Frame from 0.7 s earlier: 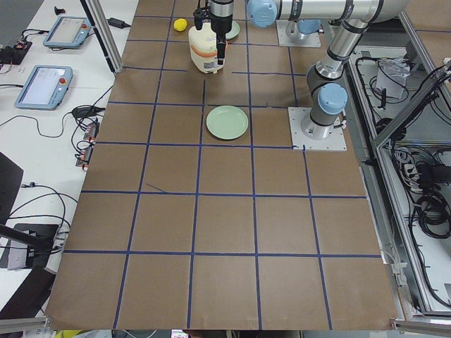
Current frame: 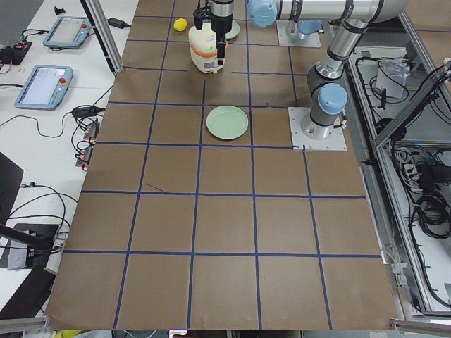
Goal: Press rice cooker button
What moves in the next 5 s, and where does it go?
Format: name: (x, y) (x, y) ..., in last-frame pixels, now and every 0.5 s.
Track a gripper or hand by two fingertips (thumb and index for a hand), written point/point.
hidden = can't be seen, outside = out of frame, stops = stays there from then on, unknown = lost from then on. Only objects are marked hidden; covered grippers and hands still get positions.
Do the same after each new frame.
left gripper: (205, 20)/(206, 20) (205, 21)/(206, 21) (205, 22)/(206, 22) (205, 25)/(206, 25) (205, 27)/(206, 27) (205, 29)/(206, 29) (205, 30)/(206, 30) (205, 31)/(206, 31) (205, 30)/(206, 30) (205, 28)/(206, 28) (205, 26)/(206, 26)

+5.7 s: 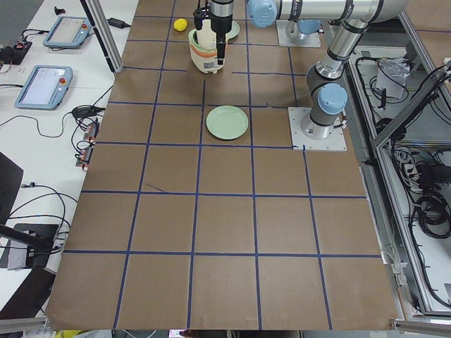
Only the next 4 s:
human hand: outside (5, 41)/(13, 44) (5, 45)/(13, 46) (5, 50)/(13, 48) stops

